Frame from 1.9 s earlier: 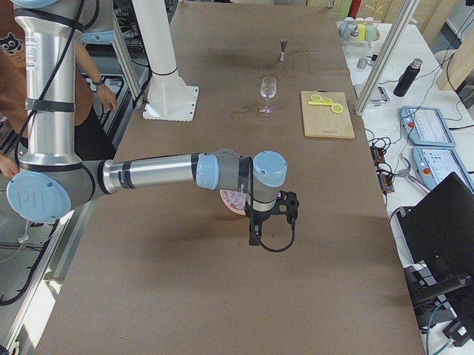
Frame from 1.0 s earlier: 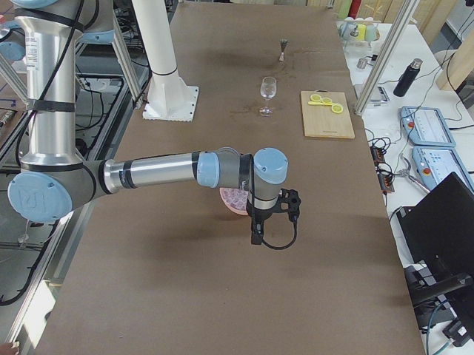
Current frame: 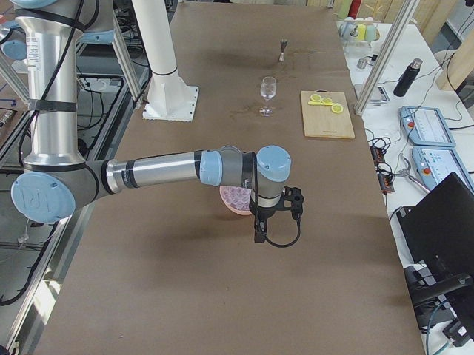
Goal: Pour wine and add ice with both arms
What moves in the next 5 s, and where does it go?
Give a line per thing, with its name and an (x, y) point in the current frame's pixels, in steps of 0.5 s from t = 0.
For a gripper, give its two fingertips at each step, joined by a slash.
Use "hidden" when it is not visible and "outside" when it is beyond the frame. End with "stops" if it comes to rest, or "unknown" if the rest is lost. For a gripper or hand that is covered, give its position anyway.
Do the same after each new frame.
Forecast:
robot's left gripper: outside outside outside outside (271, 3)/(270, 8) (268, 10)/(268, 14) (269, 21)/(270, 27) (269, 34)/(270, 41) (271, 45)/(272, 52) stops

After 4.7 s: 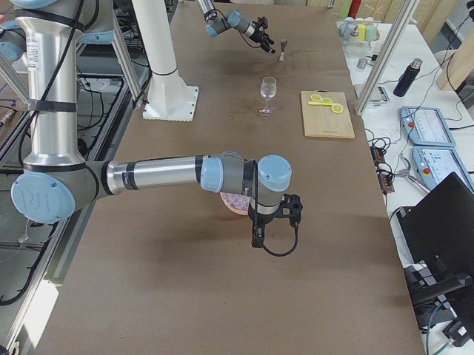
robot's left gripper: (272, 44)/(273, 53) (275, 46)/(276, 54) (277, 48)/(278, 56) (279, 46)/(281, 55) (281, 48)/(283, 56) (283, 49)/(284, 55) (283, 49)/(285, 55) (284, 50)/(285, 53) (287, 50)/(288, 52) (292, 46)/(292, 48) (291, 51)/(291, 53)

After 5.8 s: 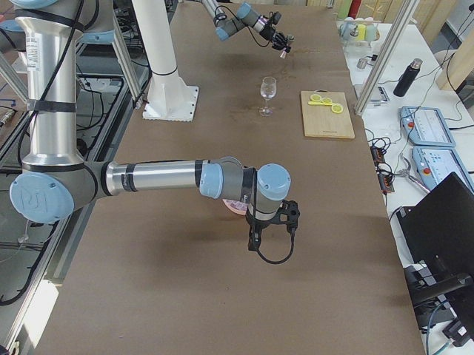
steel jigger: (287, 47) (282, 51) (278, 56) (271, 59) (263, 62) (256, 64) (257, 65) (259, 65) (261, 66) (263, 67) (265, 67)
robot's left gripper: (289, 51)/(288, 53) (286, 53)/(285, 55) (280, 60)/(279, 62) (273, 66)/(271, 68) (264, 69)/(261, 71) (257, 71)/(254, 73) (254, 73)/(250, 75) (258, 71)/(255, 73) (264, 73)/(261, 75) stops
robot's right gripper: (253, 220)/(251, 246) (253, 221)/(251, 246) (254, 219)/(252, 245) (257, 214)/(255, 240) stops

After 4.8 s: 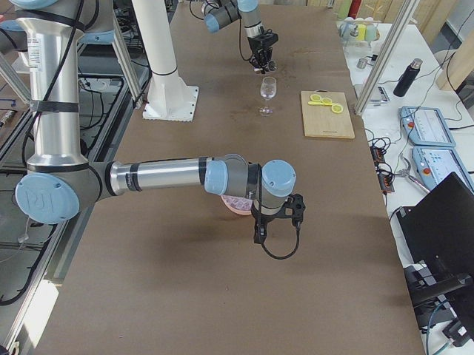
steel jigger: (265, 67) (265, 66) (264, 66) (263, 64) (262, 62) (264, 60) (267, 58) (269, 57) (271, 53) (273, 49) (276, 45)
robot's left gripper: (266, 73)/(263, 75) (266, 74)/(263, 76) (265, 72)/(262, 74) (264, 70)/(261, 72) (263, 66)/(259, 68) (263, 64)/(259, 66) (268, 60)/(265, 62) (270, 59)/(266, 61) (269, 56)/(265, 59) (271, 56)/(268, 58) (279, 48)/(277, 51)

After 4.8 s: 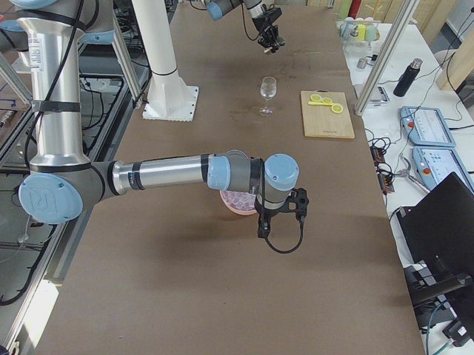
steel jigger: (274, 46) (280, 43) (285, 40) (288, 37) (287, 37) (286, 40) (285, 42) (281, 46) (277, 51) (276, 53) (275, 55)
robot's left gripper: (276, 51)/(274, 54) (285, 44)/(283, 46) (290, 41)/(289, 43) (289, 42)/(289, 44) (291, 38)/(291, 40) (290, 40)/(290, 41) (286, 45)/(286, 47) (281, 51)/(281, 53) (279, 53)/(280, 55) (278, 55)/(278, 57) (278, 57)/(278, 59)
robot's right gripper: (262, 207)/(261, 232) (264, 206)/(262, 231) (267, 203)/(266, 229) stops

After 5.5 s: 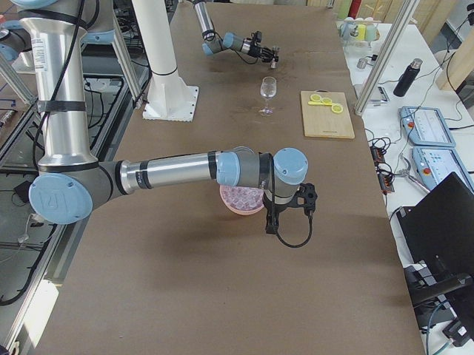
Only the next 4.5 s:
robot's left gripper: (277, 59)/(277, 61) (277, 59)/(277, 61) (276, 58)/(276, 62) (276, 57)/(276, 62) (274, 49)/(273, 59) (273, 44)/(271, 53) (270, 40)/(268, 48) (275, 32)/(272, 39) (278, 24)/(276, 30) (280, 23)/(278, 30)
robot's right gripper: (270, 203)/(269, 228) (270, 203)/(269, 228) (270, 203)/(269, 228) (270, 203)/(269, 228) (270, 202)/(269, 228) (270, 202)/(270, 227) (273, 198)/(273, 223) (277, 166)/(278, 190) (259, 148)/(259, 169) (247, 158)/(244, 179)

